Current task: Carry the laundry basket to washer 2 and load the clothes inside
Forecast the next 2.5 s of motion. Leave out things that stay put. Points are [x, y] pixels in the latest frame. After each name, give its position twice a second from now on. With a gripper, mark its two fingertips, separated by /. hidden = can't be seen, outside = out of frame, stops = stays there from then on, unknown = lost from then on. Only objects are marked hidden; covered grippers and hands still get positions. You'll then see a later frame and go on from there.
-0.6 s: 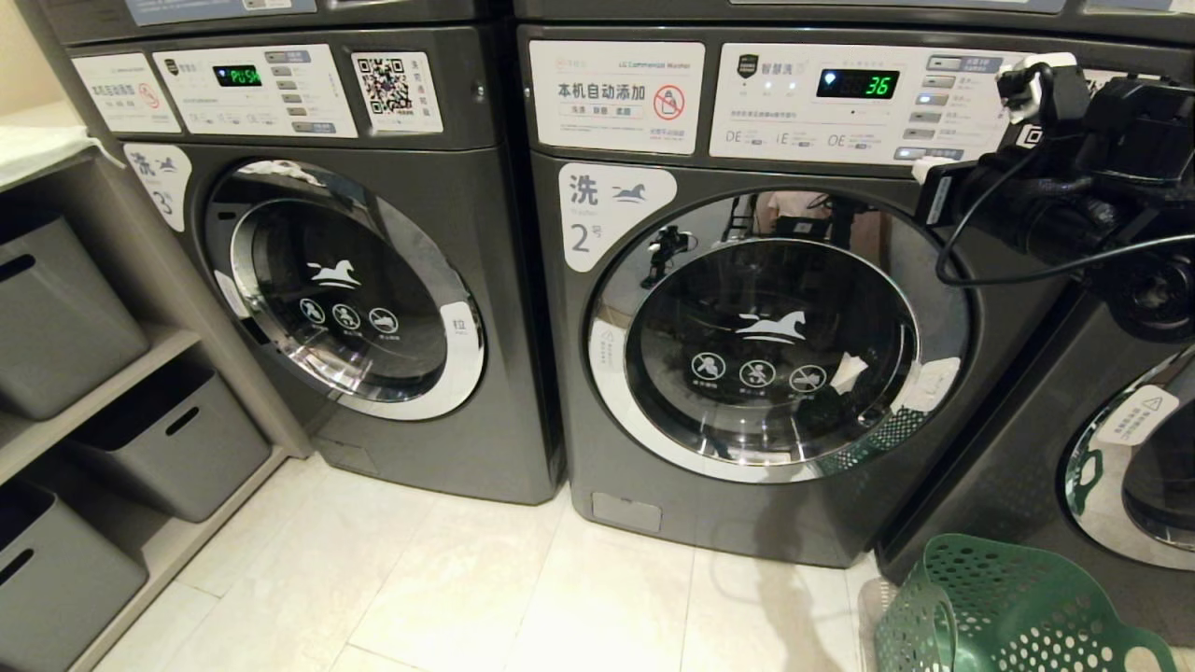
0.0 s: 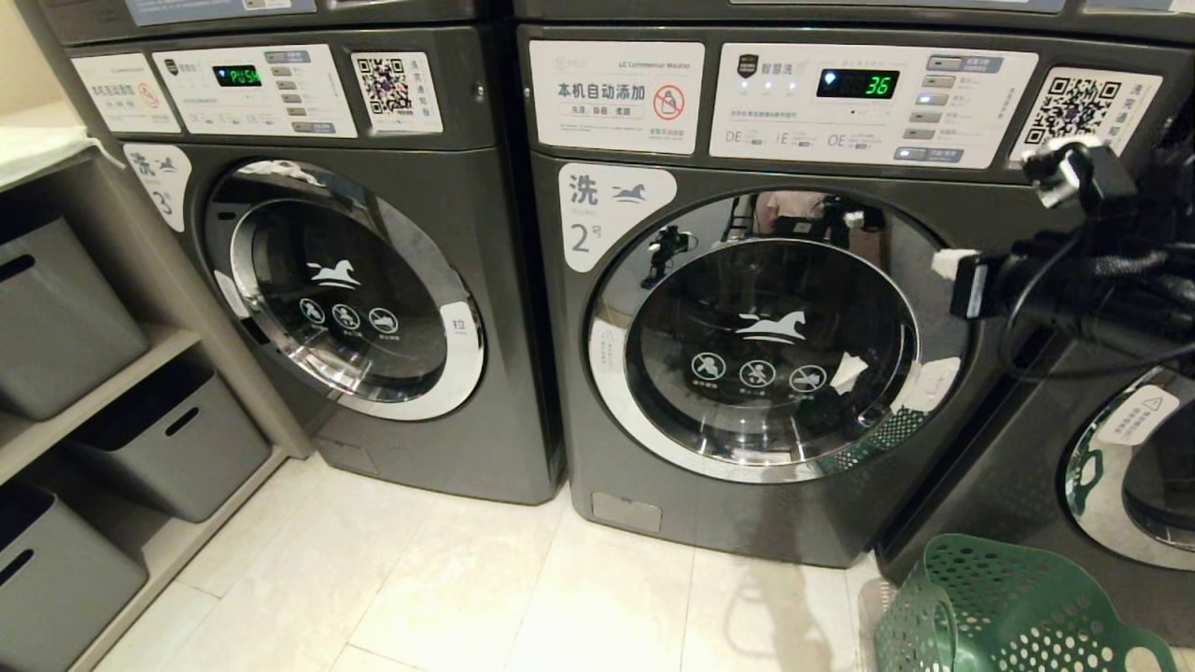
robot's right gripper: [939, 256]/[942, 255] [1055, 530]/[1060, 529] outside outside outside outside

